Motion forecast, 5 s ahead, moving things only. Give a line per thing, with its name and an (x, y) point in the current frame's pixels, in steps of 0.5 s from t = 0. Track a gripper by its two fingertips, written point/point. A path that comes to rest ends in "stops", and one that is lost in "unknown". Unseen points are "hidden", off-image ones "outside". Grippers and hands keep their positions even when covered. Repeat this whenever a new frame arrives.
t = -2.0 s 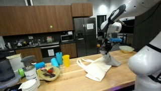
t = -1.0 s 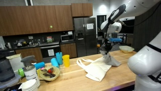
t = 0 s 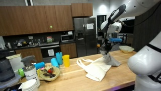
grey towel: (111, 60) (111, 59) (112, 58) (115, 57) (119, 57) (121, 57) (119, 56) (116, 56) (113, 55) (111, 56) (112, 59)
gripper: (107, 55)/(107, 55) (106, 53)/(106, 53) (111, 50)/(111, 50) (119, 51)/(119, 51) (125, 52)/(125, 52) (127, 52)/(127, 52) (119, 50)/(119, 50) (112, 52)/(112, 52) (107, 52)/(107, 52) (103, 53)/(102, 53) (105, 55)/(105, 55)

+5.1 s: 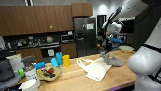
grey towel: (112, 60) (114, 60) (116, 60) (116, 60) (115, 58) (113, 58) (112, 58) (111, 58) (111, 60) (110, 61) (106, 61)
gripper: (106, 55)/(106, 55) (112, 54)/(111, 54) (116, 54)/(116, 54) (119, 53)/(119, 53) (114, 51)/(114, 51) (108, 50)/(108, 50) (106, 50)/(105, 50) (107, 51)/(107, 51) (106, 56)/(106, 56) (103, 61)/(103, 61) (98, 62)/(98, 62)

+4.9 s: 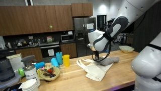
gripper: (98, 62)/(98, 62) (97, 62)/(97, 63) (97, 62)/(97, 63) (97, 62)/(97, 63) (97, 62)/(97, 63) (97, 62)/(97, 63) (97, 62)/(97, 63) (97, 62)/(97, 63) (97, 62)/(97, 63) (97, 62)/(97, 62) (102, 60)/(102, 60)

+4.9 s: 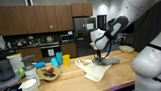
grey towel: (106, 61) (111, 61) (116, 60) (124, 60) (131, 62) (129, 63) (120, 62) (111, 60) (102, 58) (90, 55) (75, 53)
gripper: (100, 61)/(100, 61) (107, 58)/(107, 59) (117, 58)/(117, 58) (129, 59)/(129, 59) (144, 63)/(144, 63) (138, 61)/(138, 61) (119, 57)/(119, 57) (105, 56)/(105, 56) (95, 52)/(95, 52) (85, 46)/(85, 46) (73, 40)/(73, 41)

